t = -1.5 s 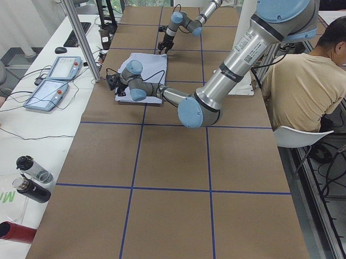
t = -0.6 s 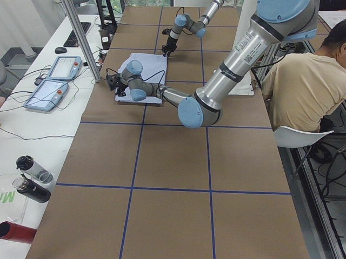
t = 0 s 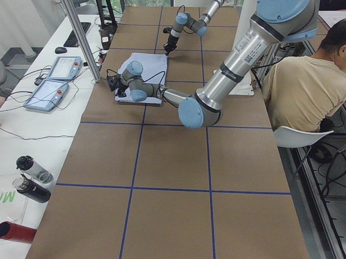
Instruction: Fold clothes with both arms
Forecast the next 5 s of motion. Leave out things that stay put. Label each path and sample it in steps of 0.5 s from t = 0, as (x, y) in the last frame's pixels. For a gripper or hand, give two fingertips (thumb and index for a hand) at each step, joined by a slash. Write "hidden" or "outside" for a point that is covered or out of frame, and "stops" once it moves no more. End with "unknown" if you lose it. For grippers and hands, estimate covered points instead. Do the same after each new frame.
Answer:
light blue cloth: (143, 78) (156, 75) (169, 71) (177, 69) (178, 69) (178, 69) (178, 69) (178, 69) (178, 69) (177, 70) (171, 74)
robot's left gripper: (117, 95)/(115, 90) (117, 95)/(115, 89) (120, 89)/(118, 83) (127, 86)/(126, 80) (142, 89)/(140, 82) (162, 93)/(157, 86) (170, 97)/(166, 91) (172, 98)/(167, 92) (172, 98)/(168, 93) (166, 95)/(166, 95) (140, 94)/(140, 94)
robot's right gripper: (166, 56)/(167, 56) (180, 52)/(181, 52) (203, 54)/(204, 53) (214, 53)/(216, 52) (199, 45)/(205, 44) (173, 41)/(181, 41) (164, 41)/(172, 41) stops

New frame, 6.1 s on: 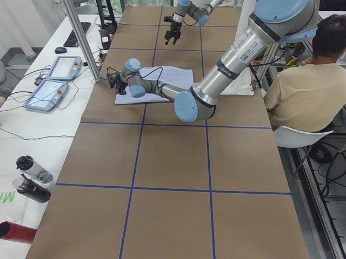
robot's left gripper: (122, 93)/(120, 86) (130, 95)/(128, 87) (130, 95)/(128, 87) (130, 95)/(128, 87) (130, 95)/(128, 87) (131, 95)/(128, 87) (131, 95)/(128, 87) (131, 95)/(128, 87) (132, 95)/(129, 87) (154, 91)/(149, 83) (176, 95)/(172, 88)
robot's right gripper: (172, 51)/(179, 50) (183, 63)/(191, 62) (187, 67)/(195, 66) (183, 68)/(192, 67) (182, 71)/(190, 70) (182, 71)/(190, 70) (183, 72)/(191, 71) (186, 73)/(188, 72) (187, 72)/(187, 72) (188, 69)/(189, 69) (190, 70)/(191, 70)

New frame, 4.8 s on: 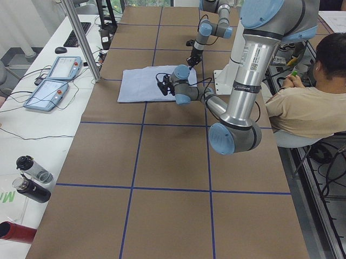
light blue cloth: (158, 84) (158, 84) (158, 84) (158, 84) (158, 84) (159, 83) (159, 83) (157, 83) (150, 84) (145, 84) (142, 83)
person's hand: (296, 76)/(289, 76) (296, 77)/(289, 77) (297, 77)/(290, 77) (297, 79)/(290, 78) (297, 81)/(289, 81) (297, 81)/(290, 81) (298, 77)/(294, 76) (297, 77)/(294, 75) (293, 83)/(288, 83) (290, 86)/(285, 87) (290, 86)/(285, 87)
robot's left gripper: (170, 93)/(165, 86) (187, 98)/(181, 92) (195, 100)/(190, 95) (199, 100)/(194, 95) (198, 100)/(195, 96) (197, 94)/(197, 94) (197, 84)/(197, 84) (173, 77)/(173, 77) (154, 76)/(154, 76) (140, 82)/(140, 82) (132, 88)/(132, 88)
robot's right gripper: (190, 70)/(190, 70) (190, 70)/(191, 70) (190, 70)/(191, 70) (191, 70)/(191, 69) (191, 69)/(191, 69) (191, 69)/(191, 69) (188, 62)/(188, 62) (171, 54)/(172, 54) (154, 55)/(154, 55) (141, 58)/(141, 58) (137, 61)/(137, 61)

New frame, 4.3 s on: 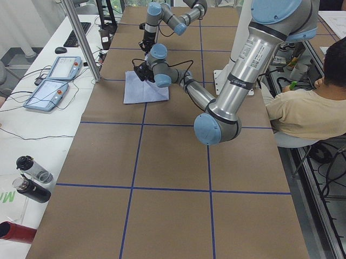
robot's left gripper: (146, 79)/(146, 79) (134, 86)/(134, 86) (131, 88)/(131, 87) (121, 90)/(119, 86) (120, 93)/(117, 86) (120, 107)/(120, 100) (111, 129)/(115, 121) (103, 146)/(111, 137) (104, 166)/(117, 151) (109, 167)/(122, 151) (123, 163)/(135, 148)
robot's right gripper: (146, 56)/(146, 56) (137, 60)/(138, 60) (136, 63)/(136, 63) (127, 59)/(134, 58) (123, 52)/(134, 51) (130, 43)/(138, 40) (138, 26)/(143, 22) (150, 12)/(152, 8) (161, 8)/(162, 4) (163, 10)/(164, 6) (164, 10)/(164, 6)

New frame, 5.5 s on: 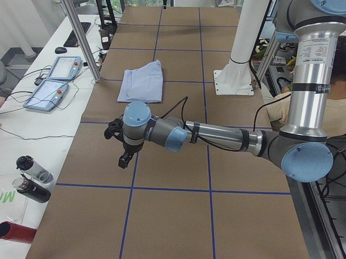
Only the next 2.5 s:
robot's left gripper: (126, 165)/(137, 150) (128, 170)/(139, 154) (129, 171)/(140, 155) (130, 172)/(141, 156) (130, 171)/(140, 154) (128, 168)/(139, 152)

